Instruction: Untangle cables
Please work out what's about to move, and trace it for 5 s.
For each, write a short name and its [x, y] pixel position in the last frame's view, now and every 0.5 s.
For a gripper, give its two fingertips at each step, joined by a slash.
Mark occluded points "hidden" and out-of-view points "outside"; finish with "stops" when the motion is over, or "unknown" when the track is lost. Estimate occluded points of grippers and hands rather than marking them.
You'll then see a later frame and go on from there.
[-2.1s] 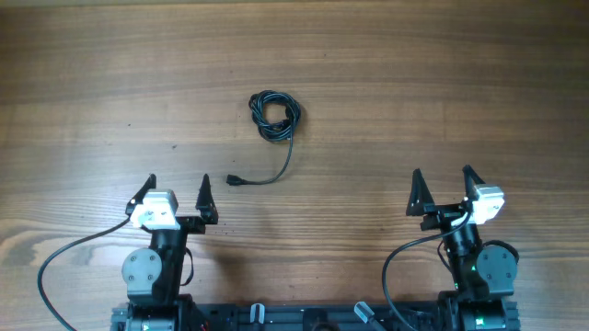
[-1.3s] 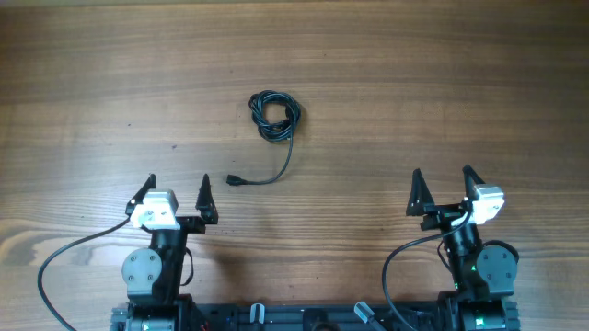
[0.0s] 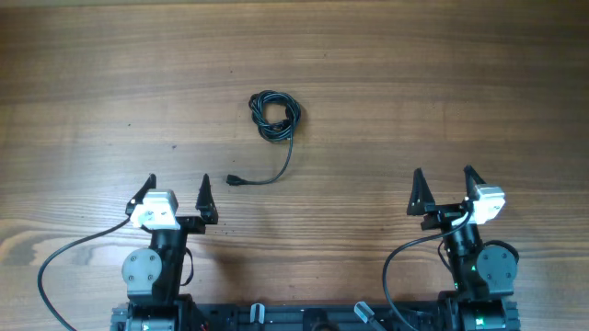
black coiled cable bundle: [274, 123] [274, 123] [274, 123] [274, 123] [274, 123] [274, 123] [274, 123] [274, 123] [273, 122] [271, 122] [276, 111]
robot's left gripper: [155, 175]/[204, 175] [155, 175]/[204, 175] [161, 176]/[208, 176] [161, 141]/[210, 143] [184, 100]/[233, 103] [195, 64]/[243, 68] [222, 61]/[254, 55] [240, 84]/[261, 77] [249, 105]/[262, 100] [249, 109]/[253, 108] [257, 89]/[257, 89]
robot's right gripper: [418, 170]/[465, 167] [418, 170]/[465, 166] [417, 169]/[464, 163] [416, 148]/[466, 141] [410, 119]/[458, 115] [388, 103]/[428, 102] [387, 105]/[427, 105] [387, 108]/[426, 109] [387, 107]/[426, 109] [387, 107]/[426, 109] [379, 95]/[414, 98]

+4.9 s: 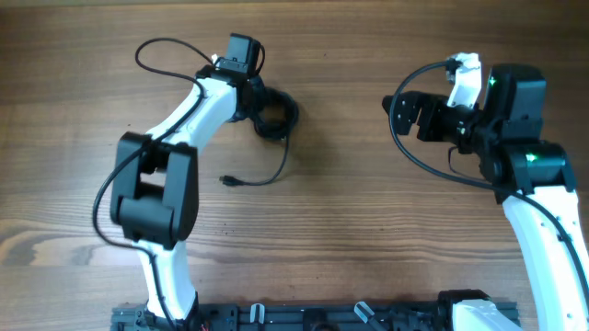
black coiled cable bundle: [273, 120] [288, 72] [274, 95] [298, 76] [299, 45] [301, 43] [304, 42] [312, 58] [328, 116] [322, 109] [329, 101]
robot's left gripper: [254, 103]/[254, 103] [258, 59]/[258, 58] [270, 63]/[270, 63] [286, 49]/[286, 49] [287, 14]/[287, 14] [284, 1]/[284, 1] outside [302, 24]/[302, 24] [225, 92]/[246, 84] [308, 99]/[326, 100] [317, 106]/[330, 107]
robot's right gripper: [384, 101]/[422, 104] [340, 74]/[365, 84] [305, 82]/[322, 90] [302, 90]/[318, 93] [312, 61]/[321, 69] [317, 45]/[322, 66] [308, 39]/[307, 52] [311, 52]/[312, 53] [342, 106]/[343, 106] [328, 95]/[329, 95] [332, 86]/[333, 86]

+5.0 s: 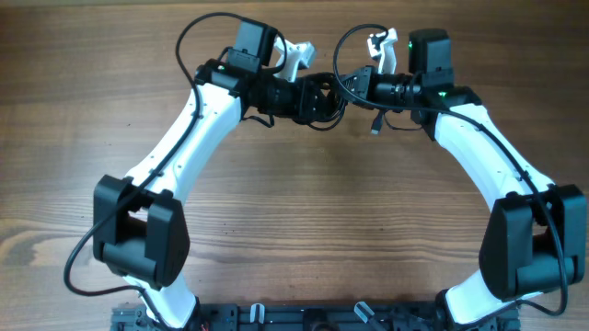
black coiled cable bundle: [329, 101] [336, 103] [341, 104] [341, 105] [339, 98] [347, 96] [350, 97] [352, 101] [355, 113] [347, 96] [258, 132]
robot's left gripper: [317, 106]/[330, 107] [335, 114]/[338, 114] [322, 105]/[322, 105] [285, 112]/[288, 112] [294, 83]/[312, 87] [334, 104]/[346, 112] [342, 107]/[354, 115] [351, 115]/[352, 115] [329, 100]/[330, 100] [277, 49]/[277, 49] [256, 87]/[264, 84]
robot's right gripper: [332, 86]/[333, 86] [332, 83]/[333, 83] [360, 96]/[361, 97] [357, 83]/[358, 84] [351, 79]/[351, 79] [353, 77]/[354, 78] [353, 76]/[353, 76] [357, 81]/[358, 82] [375, 98]/[376, 99] [376, 98]/[377, 99] [372, 103]/[386, 113]

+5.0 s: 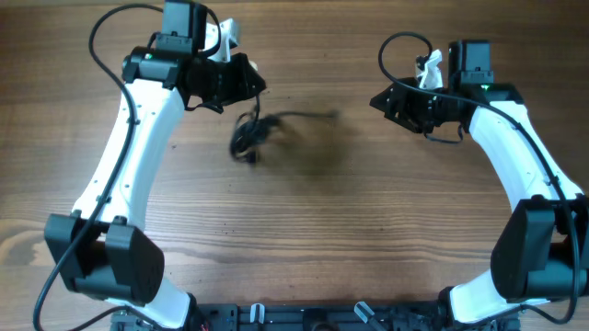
black coiled cable bundle: [258, 132] [223, 138] [223, 138] [223, 138] [224, 134] [233, 117] [241, 99] [249, 88] [254, 103] [267, 128] [291, 139]
robot's left gripper: [256, 87]/[264, 84] [229, 104]/[260, 100] [198, 136]/[214, 128] [211, 144]/[229, 143] [206, 144]/[224, 149] [225, 160]/[228, 161] [234, 76]/[234, 75] [251, 67]/[251, 66] [259, 72]/[259, 72] [233, 87]/[253, 65] [262, 83]/[281, 80]
robot's right gripper: [372, 103]/[386, 113] [353, 113]/[369, 121] [335, 120]/[353, 125] [324, 122]/[342, 125] [325, 124]/[343, 127] [325, 124]/[343, 127] [314, 109]/[330, 111] [280, 96]/[291, 96] [274, 92]/[275, 92] [283, 103]/[283, 103] [284, 113]/[284, 113]

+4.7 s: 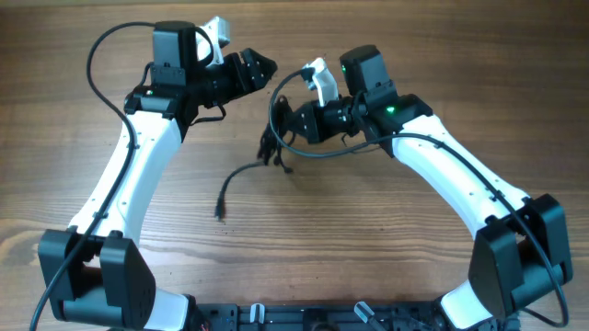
black coiled cable bundle: [274, 141] [303, 138] [331, 135] [337, 137] [309, 146] [309, 143] [311, 141] [312, 139] [309, 139] [307, 125] [306, 105]
robot's left gripper: [251, 76]/[276, 67] [255, 84]/[278, 81] [222, 86]/[247, 77] [171, 100]/[195, 79] [172, 105]/[196, 83] [201, 115]/[221, 99] [252, 130]/[268, 117] [285, 143]/[293, 133] [284, 134]/[285, 133] [287, 88]/[288, 88] [283, 93]/[283, 93]
robot's right gripper: [286, 124]/[286, 124] [286, 116]/[286, 115] [334, 111]/[334, 110] [386, 71]/[387, 71] [289, 144]/[310, 127] [291, 111]/[311, 108] [326, 92]/[337, 96] [337, 95]/[348, 100] [332, 97]/[342, 101] [322, 77]/[335, 72] [308, 91]/[323, 85]

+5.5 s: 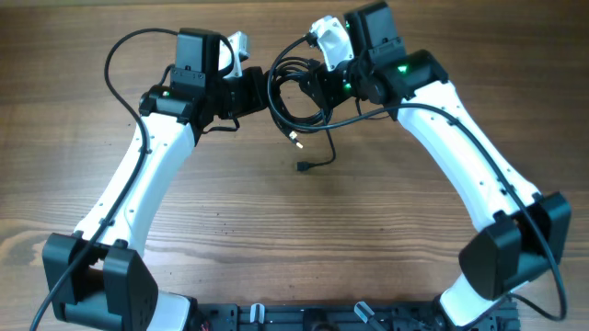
black coiled cable bundle: [300, 99] [294, 102] [308, 101] [323, 99] [332, 98] [333, 98] [335, 96] [333, 94] [325, 92] [315, 89] [305, 87]
robot's left gripper: [277, 90]/[277, 90] [274, 93]/[274, 93] [282, 94]/[282, 93] [249, 102]/[271, 89] [276, 76]/[303, 66] [298, 82]/[316, 78] [310, 85]/[314, 84] [313, 82]/[324, 78] [316, 88]/[318, 87] [310, 85]/[311, 85] [282, 74]/[283, 74]
robot's right gripper: [302, 86]/[317, 77] [301, 81]/[303, 80] [342, 78]/[343, 79] [351, 75]/[352, 75] [344, 80]/[346, 80] [344, 80]/[346, 80] [342, 81]/[343, 81] [326, 86]/[328, 86] [335, 80]/[336, 80] [350, 82]/[355, 82] [357, 60]/[378, 64]

